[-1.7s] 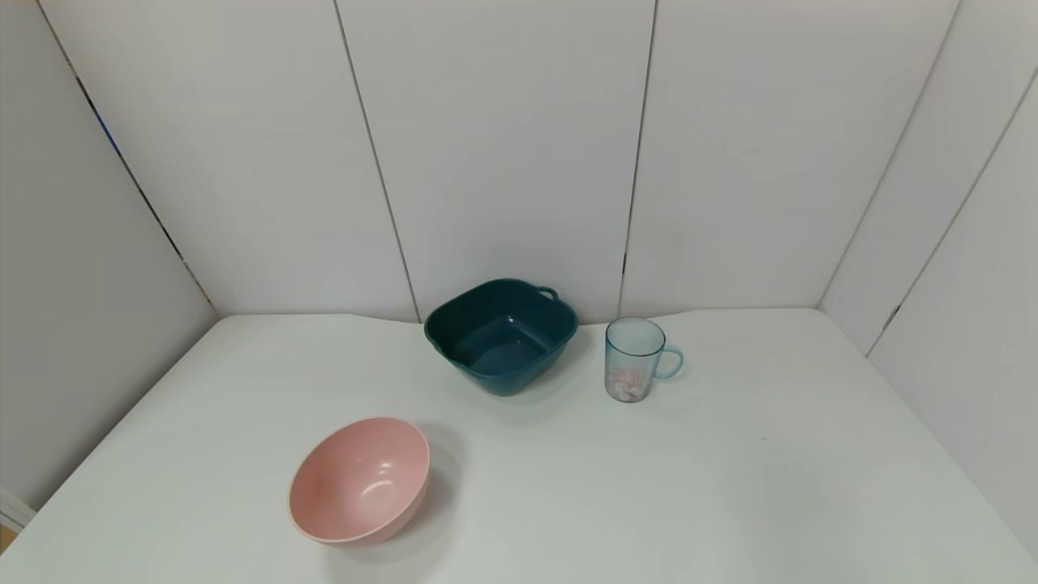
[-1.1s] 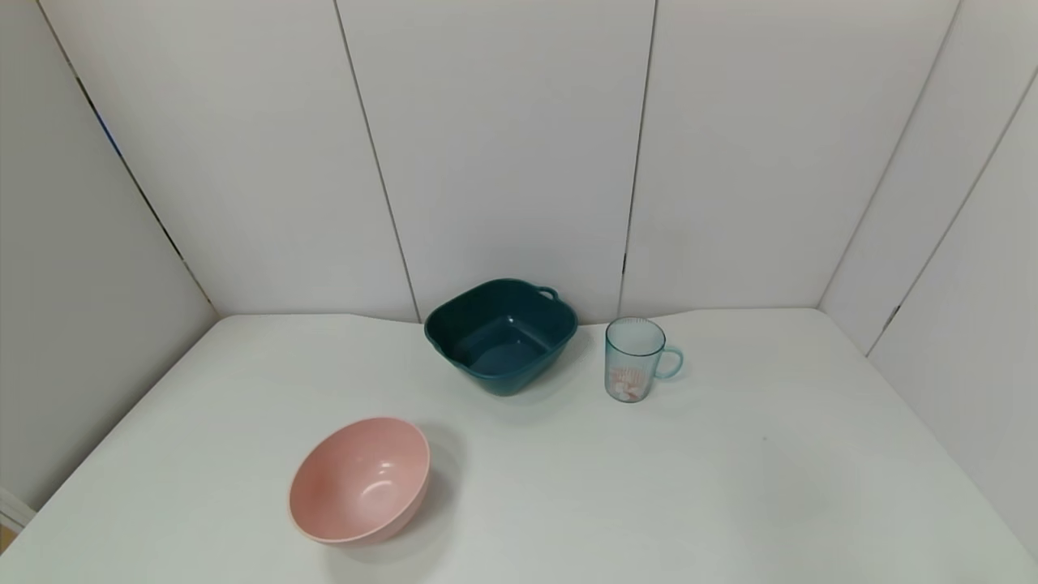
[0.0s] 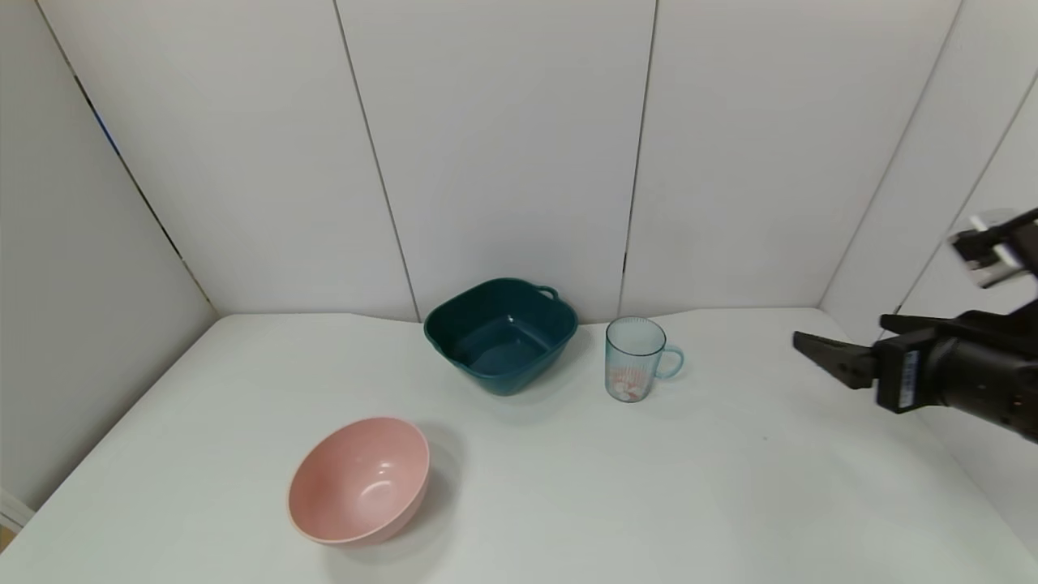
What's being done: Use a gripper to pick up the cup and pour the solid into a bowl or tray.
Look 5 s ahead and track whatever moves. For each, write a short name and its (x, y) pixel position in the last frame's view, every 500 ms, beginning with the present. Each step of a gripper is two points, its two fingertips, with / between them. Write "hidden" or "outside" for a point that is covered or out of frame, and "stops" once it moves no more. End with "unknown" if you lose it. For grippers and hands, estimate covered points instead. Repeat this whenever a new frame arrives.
clear blue cup: (636, 360) (636, 360) (636, 360) (636, 360) (635, 359) (634, 359) (634, 359) (634, 359) (634, 359) (635, 347) (637, 332)
robot's right gripper: (796, 343)/(878, 325) (633, 389)/(701, 366) (590, 401)/(658, 390) (596, 389)/(662, 383) (602, 373)/(666, 372) (598, 369)/(660, 368) (601, 364)/(662, 363) (601, 362)/(661, 362) (600, 361)/(659, 361) (605, 362)/(651, 362) (604, 353)/(650, 351)

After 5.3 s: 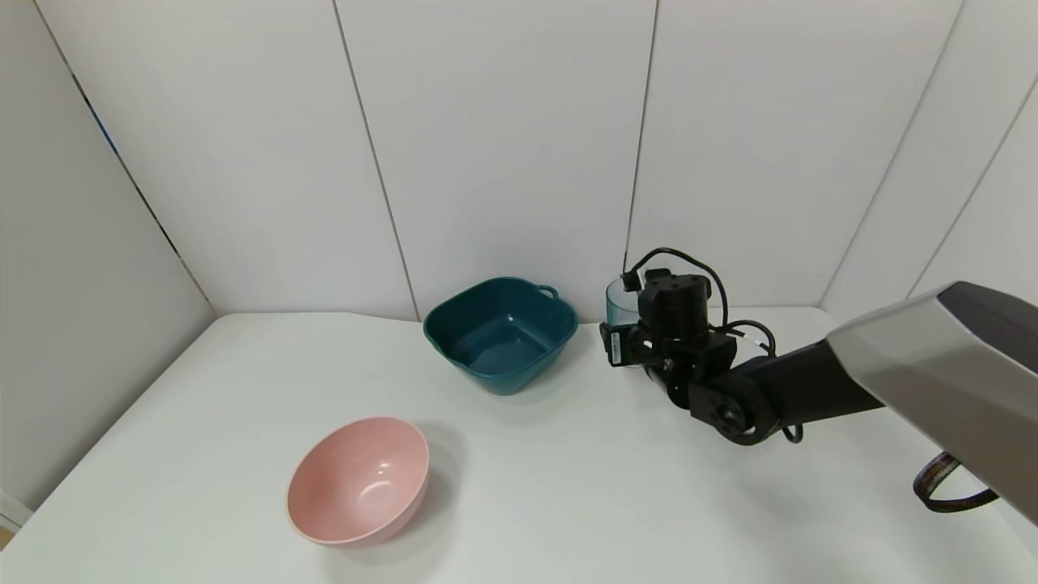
clear blue cup: (637, 321) (626, 273) (610, 264) (599, 278) (594, 286) (595, 288) (595, 291) (593, 290) (589, 279) (583, 280) (579, 279)
small orange and white pieces: hidden hidden (618, 289) hidden hidden hidden (624, 299) (620, 297) (620, 286) hidden (510, 355)
robot's right gripper: (609, 328)/(656, 322) (602, 282)/(650, 267) (587, 276)/(631, 251) (585, 293)/(620, 257) (588, 303)/(612, 262) (595, 312)/(608, 270) (596, 312)/(603, 269) (600, 309)/(600, 265) (600, 298)/(592, 255) (599, 299)/(584, 257) (597, 297)/(576, 257)

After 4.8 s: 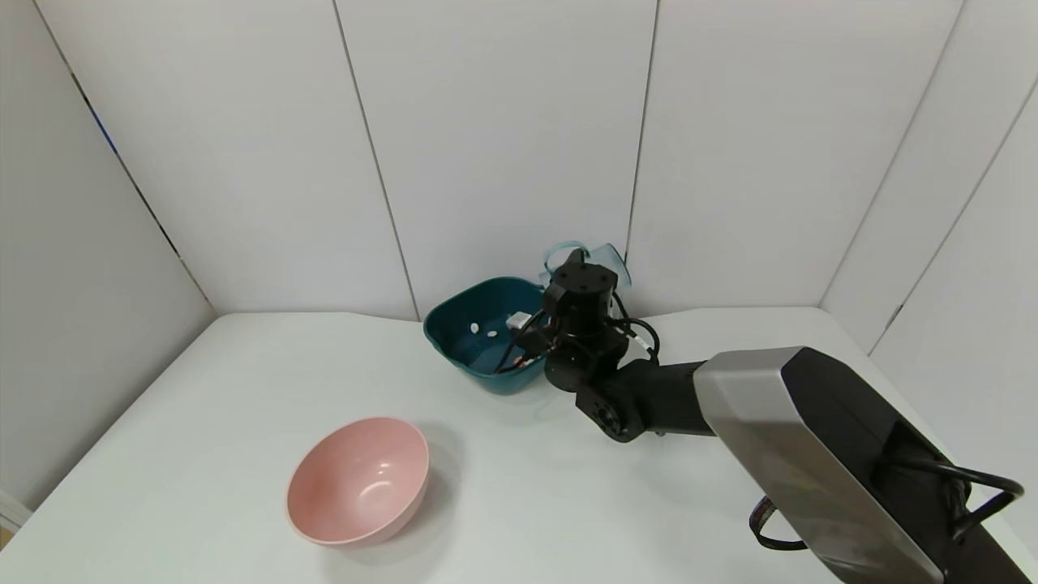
clear blue cup: (582, 279) (575, 279) (571, 276) (572, 274) (588, 275) (603, 280) (615, 294) (636, 313) (663, 325) (655, 342) (639, 363)
robot's right gripper: (598, 297)/(580, 257) (593, 298)/(570, 258) (589, 299)/(564, 260) (589, 294)/(567, 253) (593, 307)/(580, 262) (606, 302)/(617, 253) (595, 315)/(624, 270) (619, 329)/(660, 296) (645, 340)/(694, 325) (626, 349)/(676, 338) (606, 382)/(654, 370)

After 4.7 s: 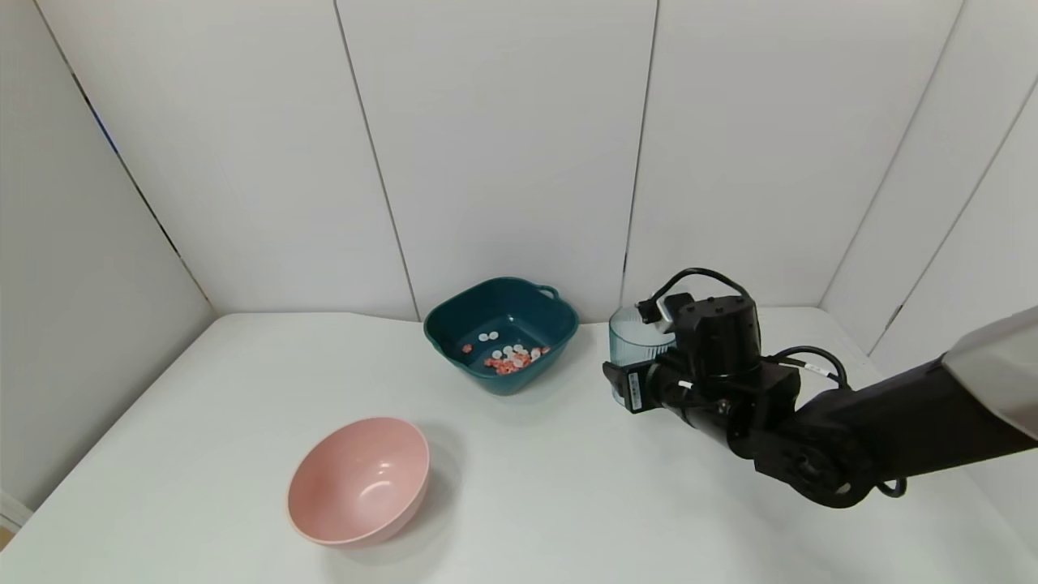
clear blue cup: (644, 357) (635, 368) (627, 379) (620, 388) stops
robot's right gripper: (615, 368)/(665, 356) (599, 389)/(647, 378) (592, 402)/(643, 389) (592, 416)/(649, 399) (608, 415)/(671, 395) (661, 429)/(730, 400) (850, 441)/(928, 412) outside outside outside outside

